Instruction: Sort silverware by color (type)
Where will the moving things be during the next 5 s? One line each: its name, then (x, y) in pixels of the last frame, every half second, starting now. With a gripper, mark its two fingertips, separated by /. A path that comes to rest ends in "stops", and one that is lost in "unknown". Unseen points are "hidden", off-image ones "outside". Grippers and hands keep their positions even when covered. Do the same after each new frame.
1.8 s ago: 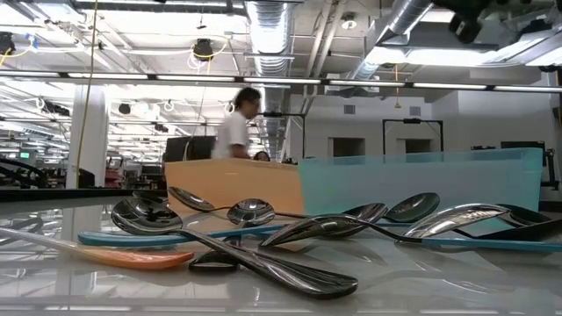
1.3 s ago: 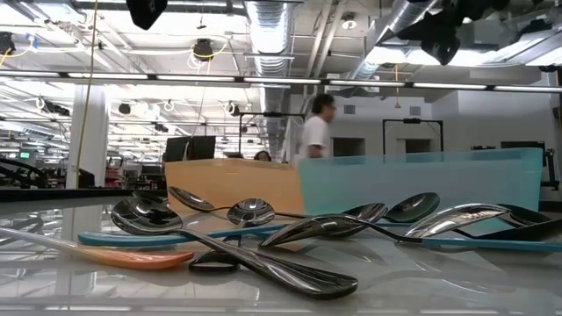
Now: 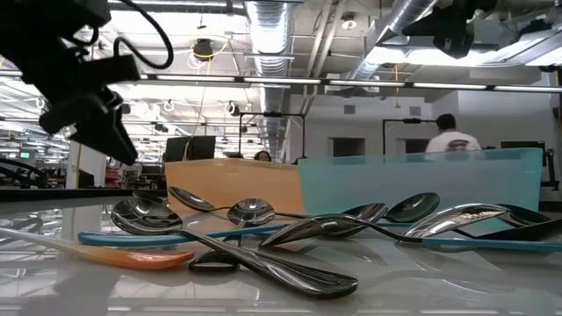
dark-looking metal spoon: (155, 198) (155, 198) (155, 198) (153, 196) (150, 190) (148, 183) (103, 134) (187, 23) hidden hidden hidden
robot's left gripper: (136, 156)/(134, 162) (145, 169)/(143, 175) (151, 181)/(146, 188) (138, 202)/(135, 210) (134, 205)/(134, 206) (134, 179)/(134, 179) (98, 128)/(98, 128) outside outside outside outside
robot's right gripper: outside/(404, 30) outside/(404, 30) outside/(406, 33) outside/(406, 33) outside/(405, 32) outside/(402, 36) outside/(392, 27) outside/(321, 13) outside outside outside

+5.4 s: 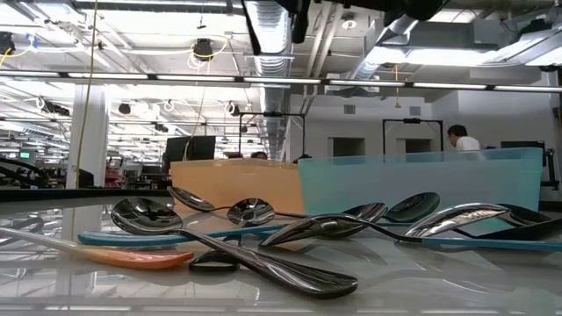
dark-looking metal spoon: (245, 7) (256, 6) (258, 6) (260, 8) (267, 11) (343, 53) (388, 109) (412, 150) (418, 160) hidden hidden
robot's left gripper: outside outside outside outside outside outside outside outside (170, 4)/outside (170, 6)/outside (175, 31)/(175, 16)
robot's right gripper: outside outside outside outside/(251, 0) (256, 4)/(256, 4) (344, 61)/(344, 61) (402, 122)/(402, 122) (417, 160)/(417, 160) (426, 185)/(426, 185) (422, 201)/(423, 201) (418, 181)/(423, 180)

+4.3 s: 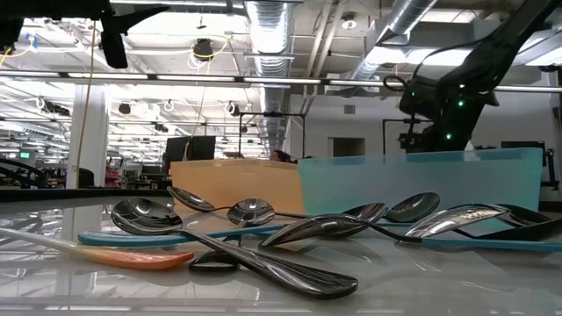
robot's left gripper: (170, 4)/outside (173, 29)/(173, 16) (185, 15)/outside outside (17, 58)/outside (188, 39)/(186, 19) outside (274, 7)/outside (295, 30)/(302, 14) (352, 86)/(366, 77) (386, 183)/(405, 180)
robot's right gripper: (424, 200)/(424, 200) (421, 196)/(424, 194) (411, 141)/(418, 143) (418, 111)/(425, 118) (417, 107)/(423, 115) (418, 102)/(421, 111) (461, 74)/(448, 91) (514, 64)/(496, 91) outside/(546, 103) outside outside

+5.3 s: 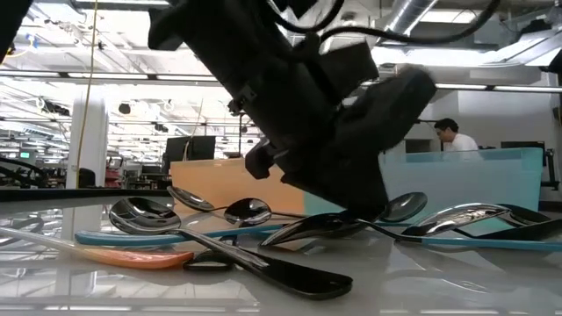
blue-handled spoon: (344, 219) (332, 218) (328, 217) (321, 183) (319, 104) (320, 67) (320, 67) (321, 69) (324, 80) (345, 80) (381, 97)
silver spoon: (230, 250) (225, 248) (222, 248) (218, 248) stops
silver spoon: (230, 234) (220, 233) (211, 232) (203, 231) stops
robot's left gripper: (366, 206)/(383, 207) (355, 221)/(362, 223) (357, 229)/(357, 229) (352, 196)/(353, 196) (353, 84)/(353, 84) (342, 61)/(342, 61) (340, 59)/(340, 59) (338, 64)/(338, 64) (340, 70)/(345, 69) outside outside
robot's right gripper: outside outside outside outside (532, 21)/(511, 64) (377, 38)/(388, 67) (355, 46)/(366, 70) (358, 64)/(361, 71) (361, 70)/(361, 70) (375, 62)/(375, 62) (435, 71)/(435, 71)

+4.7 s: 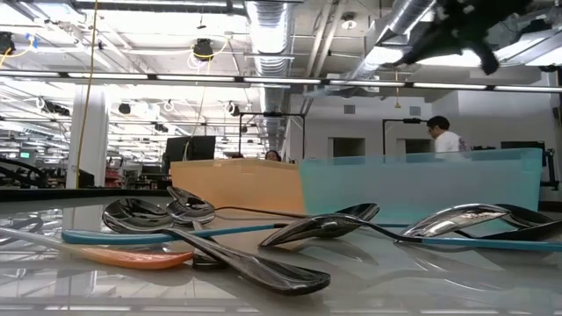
blue-handled spoon: (359, 76) (395, 111) (425, 142) (432, 156) (427, 164) hidden hidden hidden hidden hidden hidden
robot's right gripper: (404, 57)/(405, 58) (444, 84)/(444, 85) (457, 108)/(457, 108) (461, 124)/(462, 124) (450, 134)/(451, 135) (454, 144)/(461, 146) (438, 115)/(453, 122) (427, 3)/(429, 22) outside outside/(548, 2) outside

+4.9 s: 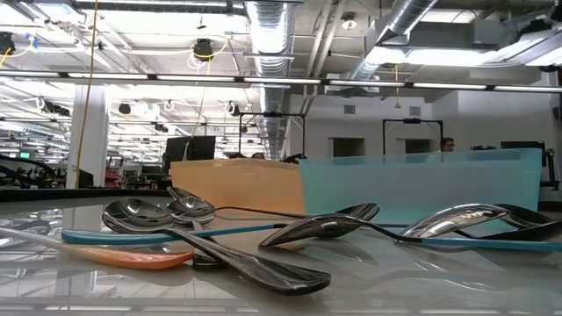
robot's right gripper: outside outside/(559, 13) outside/(557, 14) outside/(557, 12) outside/(557, 12) outside/(552, 12) outside/(552, 12) outside/(552, 12) outside/(552, 13) stops

